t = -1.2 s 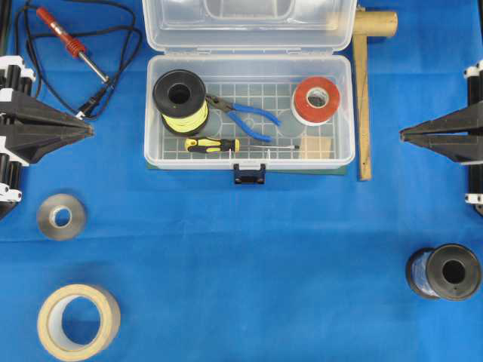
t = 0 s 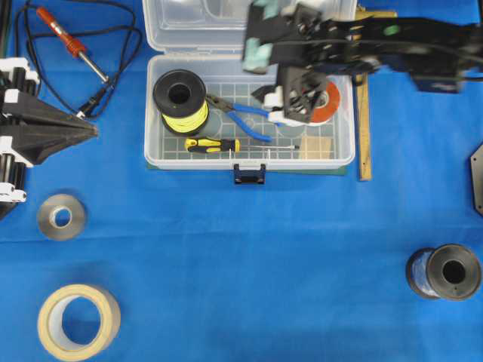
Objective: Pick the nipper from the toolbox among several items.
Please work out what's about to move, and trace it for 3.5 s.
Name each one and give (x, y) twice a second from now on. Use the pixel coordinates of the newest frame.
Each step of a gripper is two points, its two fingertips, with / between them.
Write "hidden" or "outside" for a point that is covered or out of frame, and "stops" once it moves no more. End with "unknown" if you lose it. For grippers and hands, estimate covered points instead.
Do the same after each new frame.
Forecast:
blue-handled nipper pliers: (243, 118) (243, 118) (243, 118) (239, 82) (262, 159) (266, 228) (263, 244) (262, 244)
robot's right gripper: (249, 97)/(259, 60) (245, 119)/(253, 87) (245, 110)/(248, 100) (249, 77)/(252, 66) (285, 151)/(286, 138) (276, 237)/(275, 225) (271, 246)/(270, 228) (298, 240)/(295, 189)

